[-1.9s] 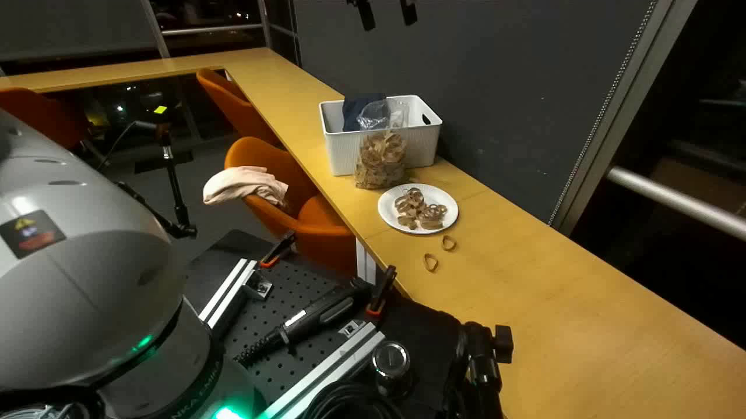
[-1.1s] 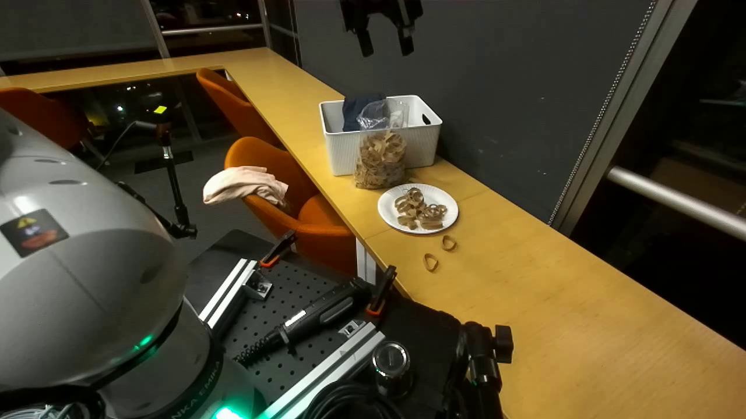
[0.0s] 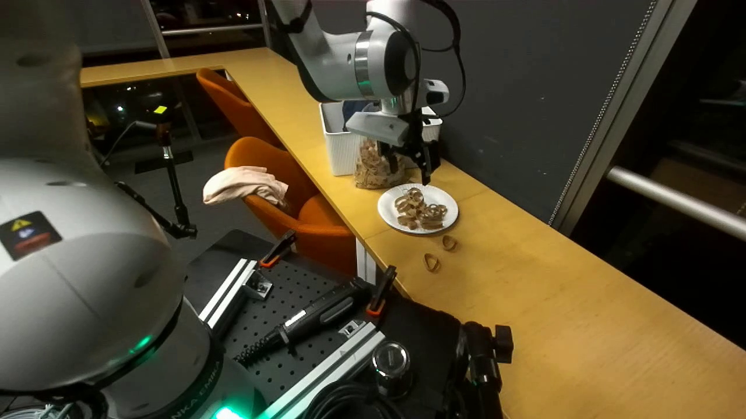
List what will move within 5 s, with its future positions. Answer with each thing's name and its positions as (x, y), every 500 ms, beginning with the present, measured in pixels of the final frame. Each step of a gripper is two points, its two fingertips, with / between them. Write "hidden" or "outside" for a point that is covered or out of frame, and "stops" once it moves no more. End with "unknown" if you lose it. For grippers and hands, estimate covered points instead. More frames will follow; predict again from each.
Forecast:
bunch of tan rubber bands: (417, 208) (417, 208) (417, 209) (417, 209) (415, 210) (415, 208) (419, 198) (424, 186) (423, 149) (410, 113) (393, 101)
bunch of tan rubber bands: (411, 203) (411, 203) (412, 204) (413, 206) (413, 206) (414, 206) (418, 198) (424, 187) (423, 150) (410, 114) (394, 102)
gripper: (425, 183)/(396, 173) (439, 196)/(411, 186) (431, 212)/(405, 201) (434, 219)/(408, 208) (428, 216)/(402, 205) (423, 215)/(409, 209) (418, 210)/(417, 209) (425, 188)/(424, 188) (427, 153)/(425, 153) (415, 112)/(414, 112) (395, 94)/(394, 94)

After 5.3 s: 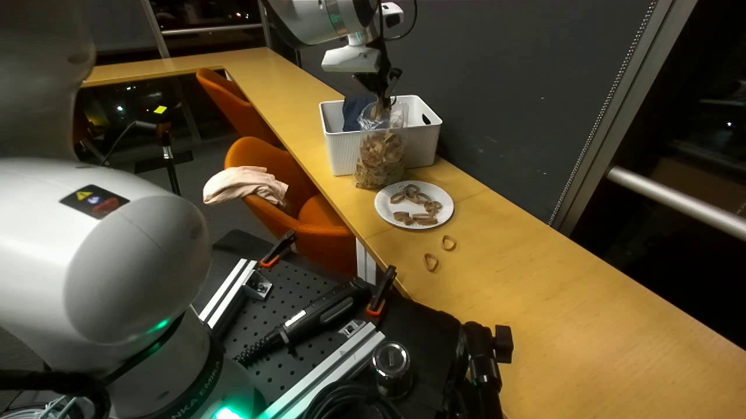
bunch of tan rubber bands: (382, 106) (384, 114) (385, 142) (384, 143) (384, 143) (384, 143) hidden hidden hidden hidden hidden
bunch of tan rubber bands: (385, 107) (387, 117) (400, 182) (410, 205) stops
gripper: (387, 103)/(385, 103) (390, 108)/(383, 108) (398, 102)/(375, 100) (411, 91)/(381, 89) (441, 113)/(410, 108) (451, 168)/(421, 158) (444, 195)/(416, 185) (437, 207)/(409, 198) (433, 204)/(406, 197) (432, 204)/(406, 197) (424, 204)/(413, 200)

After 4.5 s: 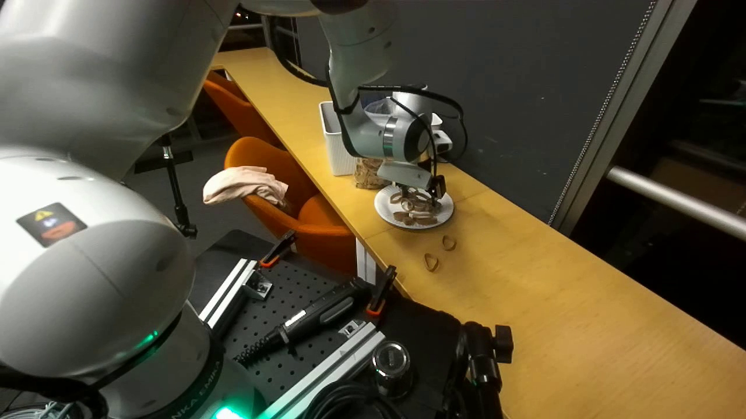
bunch of tan rubber bands: (424, 205) (421, 203) (421, 194) (424, 175) (427, 152) (426, 117) (403, 92) (386, 96) (383, 112) (381, 134) (381, 139)
gripper: (432, 204)/(406, 197) (424, 204)/(412, 200) (419, 201)/(418, 201) (421, 185)/(419, 185) (424, 158)/(423, 157) (427, 121)/(425, 121) (399, 95)/(398, 95) (384, 99)/(383, 99) (384, 106)/(380, 106) (392, 104)/(372, 103) (405, 96)/(378, 94)

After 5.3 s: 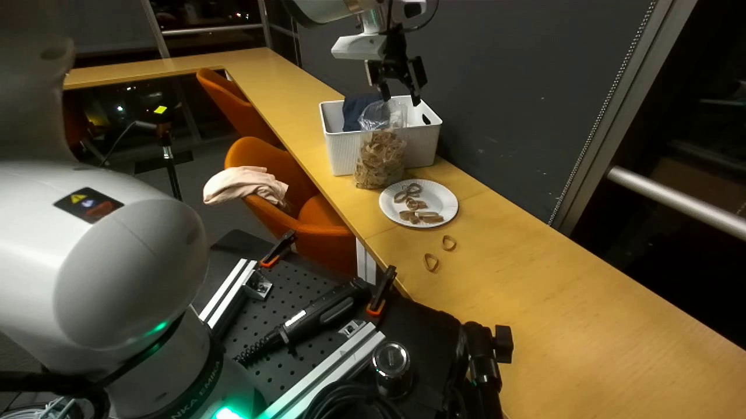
bunch of tan rubber bands: (415, 204) (415, 204) (415, 204) (415, 204) (415, 204) (413, 203) (412, 202) (410, 201) (412, 200) (412, 194) (410, 165)
gripper: (416, 103)/(388, 100) (435, 142)/(408, 135) (435, 175)/(411, 164) (424, 196)/(401, 182) (413, 200)/(390, 187) (422, 203)/(398, 190) (422, 205)/(399, 192) (418, 203)/(408, 197) (415, 199)/(414, 199) (412, 194)/(412, 193) (414, 174)/(414, 174)

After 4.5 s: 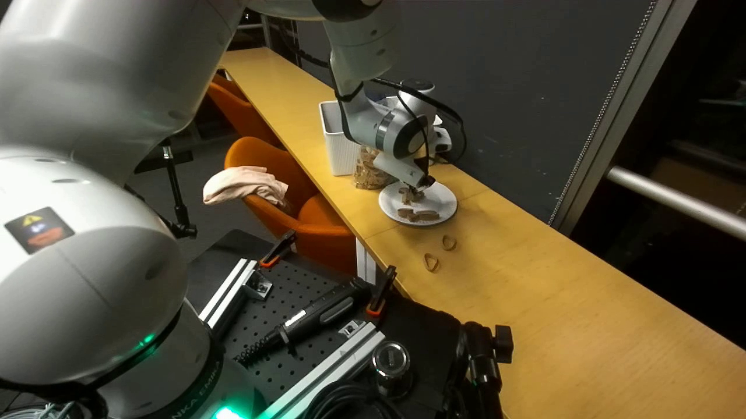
bunch of tan rubber bands: (413, 196) (411, 167) (408, 138) (405, 116) (397, 120) (389, 123) (383, 128) (383, 134) (382, 136) (382, 136) hidden
gripper: (413, 194)/(412, 194) (414, 176)/(413, 175) (416, 144)/(415, 143) (403, 111)/(402, 111) (388, 109)/(387, 109) (389, 112)/(381, 111) (399, 97)/(376, 93) (411, 95)/(383, 91) (422, 116)/(393, 111) (437, 157)/(408, 148) (432, 183)/(404, 174)

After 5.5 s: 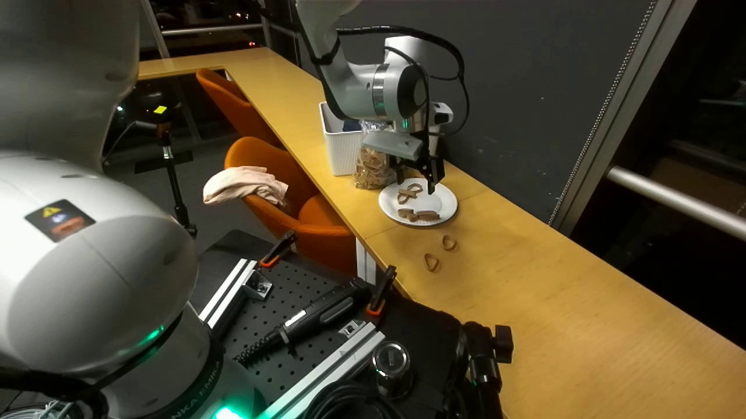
bunch of tan rubber bands: (408, 214) (408, 214) (408, 214) (408, 214) (410, 215) (413, 213) (413, 209) (415, 199) (421, 181) (420, 160) (406, 138)
gripper: (430, 192)/(402, 183) (431, 207)/(403, 199) (433, 216)/(405, 209) (430, 213)/(401, 206) (429, 217)/(401, 211) (424, 214)/(409, 210) (417, 210)/(416, 209) (416, 200)/(416, 200) (425, 182)/(424, 182) (429, 155)/(428, 155) (421, 94)/(420, 94)

